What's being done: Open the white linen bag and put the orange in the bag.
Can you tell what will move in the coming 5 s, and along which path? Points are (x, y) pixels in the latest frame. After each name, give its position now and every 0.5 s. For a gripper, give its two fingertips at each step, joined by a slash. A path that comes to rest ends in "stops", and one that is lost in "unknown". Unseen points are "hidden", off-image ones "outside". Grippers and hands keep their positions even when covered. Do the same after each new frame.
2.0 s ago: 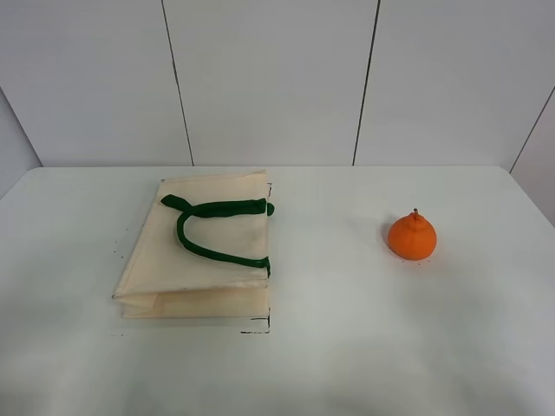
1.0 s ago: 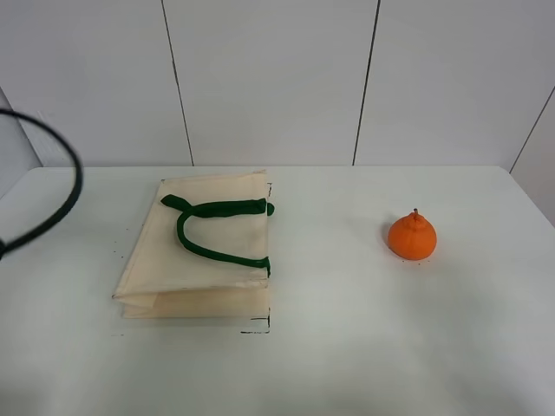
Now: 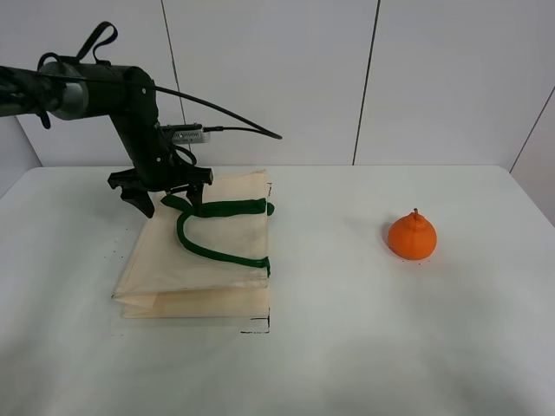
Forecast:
white linen bag with green handles: (201, 245) (201, 245) (201, 245) (200, 244) (192, 228) (194, 225) (197, 222) (199, 219) (199, 219) (198, 219) (192, 220)
orange: (412, 237) (412, 237) (412, 237) (412, 237) (412, 237) (412, 237) (412, 237) (412, 237) (409, 228) (385, 187) (319, 186)
left gripper: (150, 218)/(198, 211) (163, 239)/(199, 237) (176, 248)/(184, 247) (168, 183)/(175, 182) (140, 81)/(149, 81) (139, 73)/(148, 73) (137, 66)/(146, 66) (136, 61)/(145, 60) stops
right gripper: outside outside outside outside outside outside outside (403, 226)/(449, 219) (395, 230)/(428, 223) (377, 184)/(402, 178) (311, 183)/(337, 177)

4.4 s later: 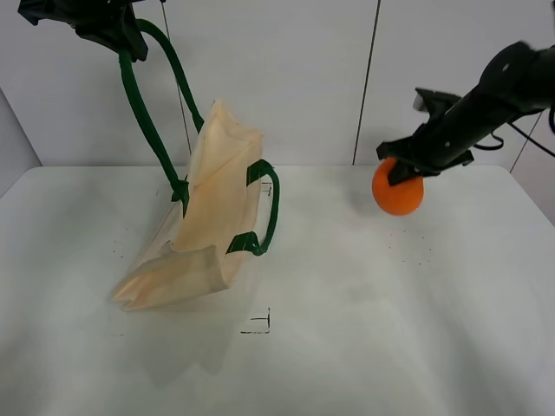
white linen bag with green handles: (199, 219) (193, 220) (187, 221) (185, 221) (190, 220) (201, 225) (206, 225) stops
orange: (398, 187) (332, 186) (266, 185) (226, 186) (218, 192) (190, 231) (185, 242) stops
right gripper: (390, 185)/(415, 178) (324, 183)/(350, 177) (258, 182)/(285, 177) (214, 183)/(245, 180) (198, 186)/(236, 186) (203, 194)/(250, 193) (275, 178)/(323, 167) (382, 158)/(431, 155) (398, 158)/(449, 156) (448, 206)/(507, 202) (509, 302)/(539, 310)

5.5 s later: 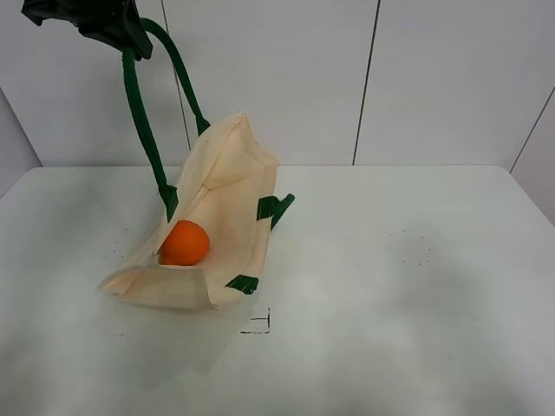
white linen bag with green handles: (206, 225) (206, 225) (211, 242) (209, 246) stops
left gripper: (140, 60)/(149, 58) (140, 60)/(149, 58) (154, 107)/(163, 106) (157, 162)/(187, 159) (139, 192)/(184, 189) (88, 188)/(139, 186) (58, 185)/(112, 184) outside outside outside outside

